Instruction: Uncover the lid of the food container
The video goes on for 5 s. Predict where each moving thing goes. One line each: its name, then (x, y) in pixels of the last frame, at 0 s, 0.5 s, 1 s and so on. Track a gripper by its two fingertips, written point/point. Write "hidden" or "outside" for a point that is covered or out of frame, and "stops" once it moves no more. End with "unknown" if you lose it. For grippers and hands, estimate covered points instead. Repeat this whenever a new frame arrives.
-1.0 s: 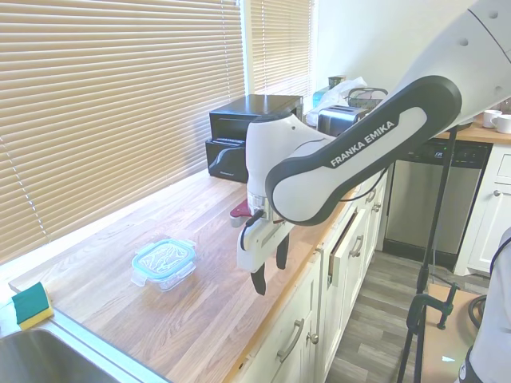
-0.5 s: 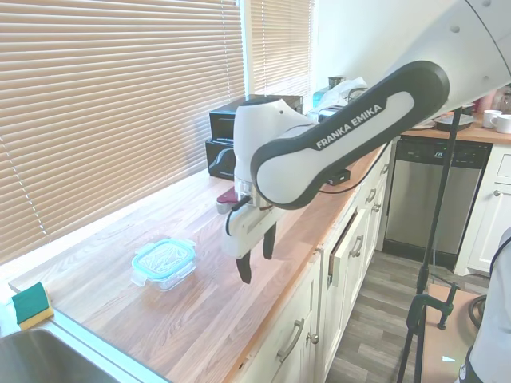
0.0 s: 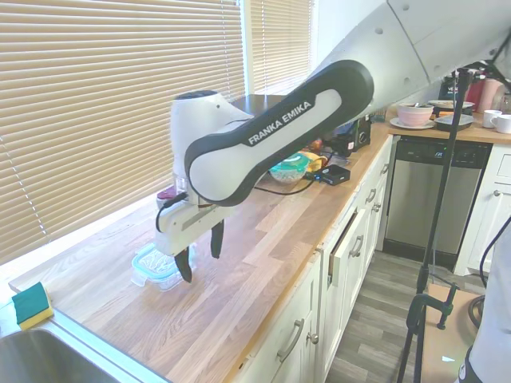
robot gripper: (189, 282)/(216, 258) (147, 298)/(176, 265) (125, 300)/(154, 262) (122, 293)/(147, 252) (131, 297)/(152, 255) (137, 297)/(154, 256) (141, 297)/(157, 257) (145, 296)/(159, 259) (147, 289)/(158, 262) (149, 276)/(154, 269) (146, 265)/(152, 259)

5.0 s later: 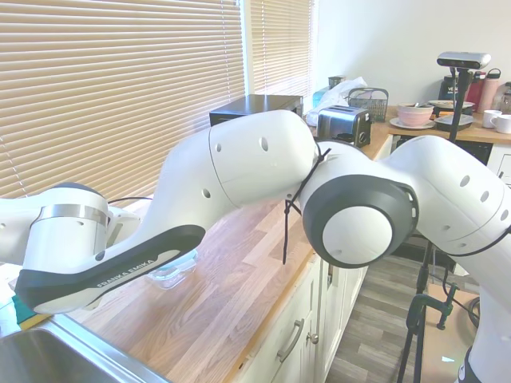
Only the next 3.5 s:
clear lid with blue rim: (164, 255) (162, 243) (170, 227) (196, 227) (218, 228) (228, 241) (227, 244) (225, 248)
robot gripper: (146, 265)/(152, 259) (149, 245)/(155, 238) (161, 218)/(168, 214) (191, 215)/(197, 212) (224, 219)/(235, 215) (245, 230)/(252, 227) (244, 231)/(253, 227) (240, 231)/(253, 224)

